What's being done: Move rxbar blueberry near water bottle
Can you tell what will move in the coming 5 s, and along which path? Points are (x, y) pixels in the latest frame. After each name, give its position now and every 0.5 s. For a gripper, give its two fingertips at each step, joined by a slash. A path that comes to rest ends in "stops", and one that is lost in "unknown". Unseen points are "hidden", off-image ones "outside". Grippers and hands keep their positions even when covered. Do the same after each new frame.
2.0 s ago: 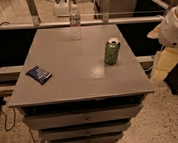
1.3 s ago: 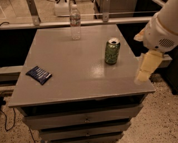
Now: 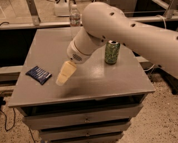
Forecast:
dark blue rxbar packet: (39, 75) (39, 75) (39, 75) (39, 75) (39, 75) (39, 75) (38, 76) (42, 73) (48, 63) (50, 63) (54, 63)
robot gripper: (59, 84)/(68, 50) (56, 84)/(66, 51) (48, 83)/(61, 52) (39, 83)/(53, 54) (30, 83)/(45, 56) (30, 78)/(39, 64) (31, 75)/(34, 70) (37, 68)/(38, 65) (42, 56)/(44, 53) (44, 55)/(46, 52) (51, 52)/(52, 50)

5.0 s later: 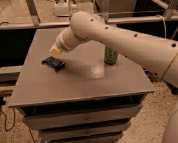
dark blue rxbar packet: (54, 63) (54, 63) (54, 63) (54, 63) (54, 63) (54, 63) (54, 63) (52, 66) (55, 61) (61, 52) (66, 46)
robot gripper: (51, 52)/(52, 50) (58, 49)/(59, 46) (57, 51)/(58, 47) (50, 58)/(55, 49) (39, 70)/(53, 50) (34, 78)/(53, 51) (34, 78)/(53, 52) (39, 70)/(48, 58) (44, 61)/(48, 55) (50, 50)/(52, 47) (57, 43)/(59, 40)

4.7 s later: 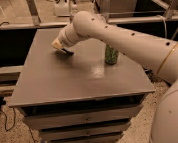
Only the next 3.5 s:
dark blue rxbar packet: (63, 49) (68, 44) (73, 42) (76, 42) (76, 43) stops
robot gripper: (53, 46)/(55, 43) (59, 41)/(60, 38) (64, 39)/(65, 37) (67, 39)/(68, 37) (66, 41)/(70, 36) (63, 47)/(72, 33) (59, 55)/(73, 32) (57, 59)/(73, 31)

